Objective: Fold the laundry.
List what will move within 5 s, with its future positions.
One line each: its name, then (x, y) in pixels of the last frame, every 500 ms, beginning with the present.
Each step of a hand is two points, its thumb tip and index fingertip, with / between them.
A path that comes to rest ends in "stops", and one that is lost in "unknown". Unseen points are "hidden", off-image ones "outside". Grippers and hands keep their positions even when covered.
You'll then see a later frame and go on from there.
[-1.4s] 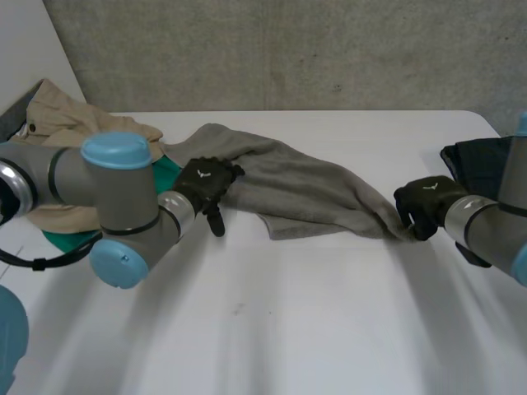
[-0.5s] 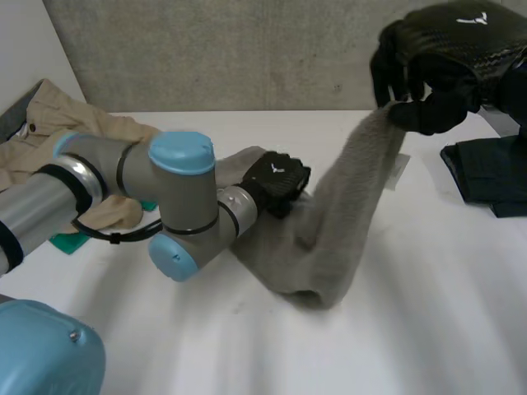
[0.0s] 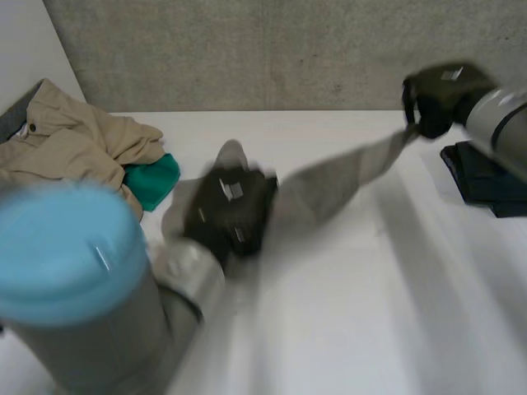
gray towel: (276, 196) (298, 192) (320, 189) (343, 180) (309, 170) (257, 169) (227, 229) (214, 250) (227, 216) (284, 101) (286, 214)
left robot hand: (249, 251)/(271, 209) (232, 186)/(248, 149) (215, 121)/(226, 89) (183, 49)/(184, 27) (238, 190)/(250, 139) (209, 116)/(220, 80) (200, 256)/(216, 212) (180, 250)/(206, 189) (179, 203)/(197, 173) (161, 58)/(169, 38) (184, 263)/(198, 217)
right robot hand: (422, 132)/(411, 123) (441, 85)/(429, 79) (460, 39)/(447, 35) (475, 2)/(461, 0) outside (420, 35)/(403, 22) (369, 200)/(349, 151) (310, 265)/(279, 204) (304, 219)/(284, 190) (353, 59)/(342, 43) (342, 270)/(315, 235)

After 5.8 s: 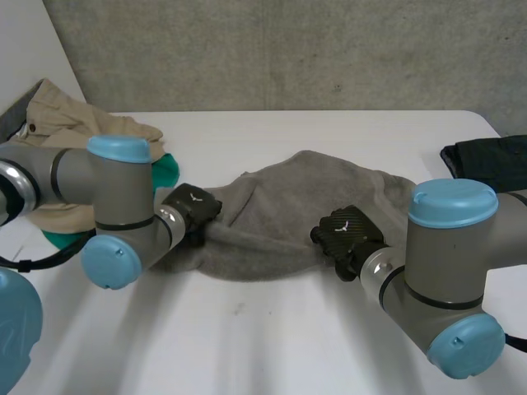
gray towel: (286, 216) (286, 214) (278, 199) (275, 191) (287, 166) (307, 73) (292, 163) (290, 202) stops
left robot hand: (198, 241)/(216, 215) (179, 225)/(195, 195) (183, 165)/(199, 133) (154, 146)/(162, 116) (122, 148)/(124, 120) outside (145, 201)/(155, 167) (154, 245)/(172, 208) (153, 238)/(169, 206) (149, 243)/(164, 217) (145, 248)/(158, 227)
right robot hand: (345, 277)/(315, 239) (344, 278)/(310, 221) (399, 261)/(375, 201) (436, 218)/(422, 177) (489, 167)/(479, 143) outside (454, 190)/(441, 169) (441, 242)/(427, 222) (441, 245)/(426, 225) stops

